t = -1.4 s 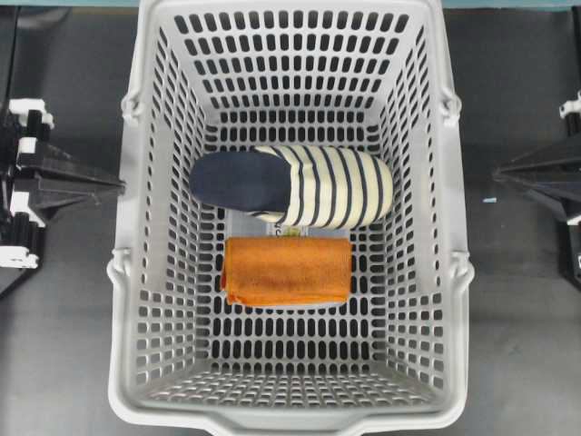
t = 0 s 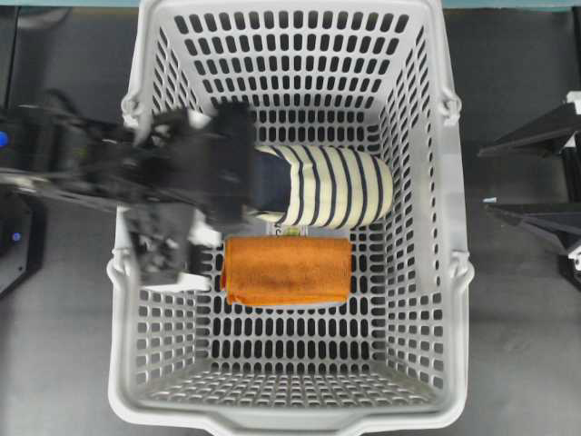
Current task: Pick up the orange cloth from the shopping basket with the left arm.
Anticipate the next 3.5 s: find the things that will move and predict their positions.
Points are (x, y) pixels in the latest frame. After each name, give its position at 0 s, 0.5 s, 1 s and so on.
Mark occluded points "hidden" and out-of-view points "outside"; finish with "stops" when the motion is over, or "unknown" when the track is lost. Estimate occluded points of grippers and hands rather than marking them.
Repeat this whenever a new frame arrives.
orange cloth: (287, 271) (287, 271) (287, 271) (286, 270) (283, 267) (279, 256) (281, 238) (283, 233)
robot's left gripper: (246, 217) (294, 259) (313, 264) (298, 268) (298, 267) (313, 249) (305, 218) (313, 221)
robot's right gripper: (521, 173) (521, 173) (521, 172) (522, 173) (521, 174) (522, 174) (533, 171) (533, 172)

